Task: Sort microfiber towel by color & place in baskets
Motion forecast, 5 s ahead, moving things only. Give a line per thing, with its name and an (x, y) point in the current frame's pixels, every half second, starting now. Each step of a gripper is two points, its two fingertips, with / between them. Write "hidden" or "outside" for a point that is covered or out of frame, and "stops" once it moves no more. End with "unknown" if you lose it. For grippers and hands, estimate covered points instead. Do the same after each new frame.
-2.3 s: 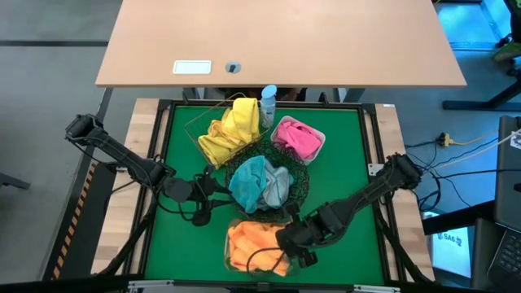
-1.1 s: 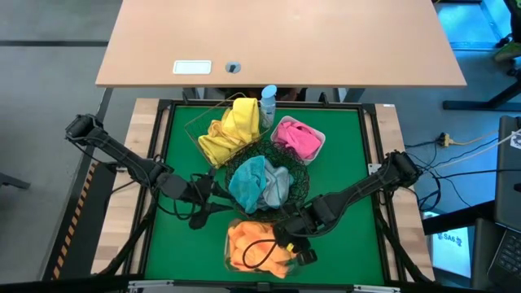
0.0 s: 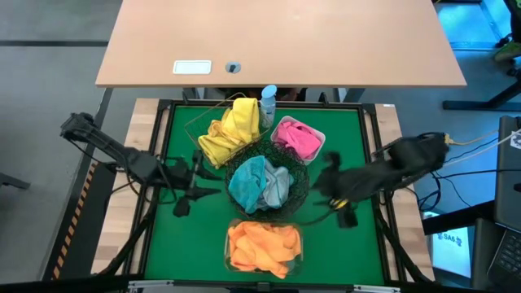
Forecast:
robot's left gripper: (224, 182)/(222, 192) (203, 155)/(204, 162) (206, 155)/(206, 156) (208, 153)/(208, 153) stops
robot's right gripper: (311, 207)/(309, 193) (338, 172)/(337, 159) (339, 171)/(339, 169) (353, 158)/(353, 158) (340, 164)/(340, 164) (333, 162)/(333, 162) (331, 157)/(331, 157) (325, 164)/(325, 164) stops

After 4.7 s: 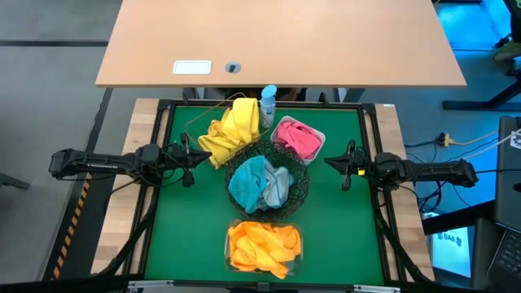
robot's left gripper: (212, 154)/(212, 154) (206, 150)/(206, 150) (197, 145)/(197, 145) (197, 145)/(197, 145) (198, 144)/(198, 144) (204, 152)/(204, 152) stops

